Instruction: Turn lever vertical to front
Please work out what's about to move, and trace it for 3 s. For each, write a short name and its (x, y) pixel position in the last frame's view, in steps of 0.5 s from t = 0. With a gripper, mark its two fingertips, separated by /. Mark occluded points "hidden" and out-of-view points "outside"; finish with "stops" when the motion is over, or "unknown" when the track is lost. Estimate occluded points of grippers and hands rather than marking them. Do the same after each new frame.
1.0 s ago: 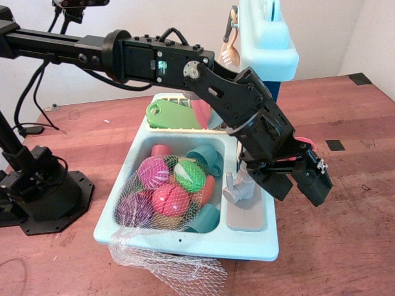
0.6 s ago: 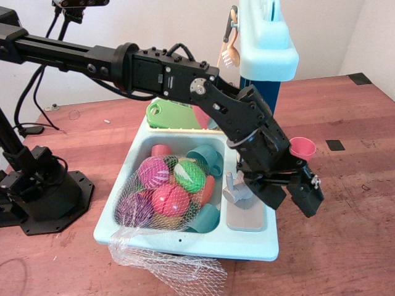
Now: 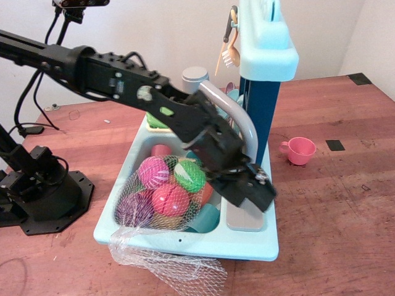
black robot gripper: (239, 205)/(265, 210) (235, 201)/(257, 202) (249, 212)/(273, 211) (214, 181)/(232, 178) (206, 172)/(222, 168) (190, 170)/(205, 165) (190, 170)/(205, 165)

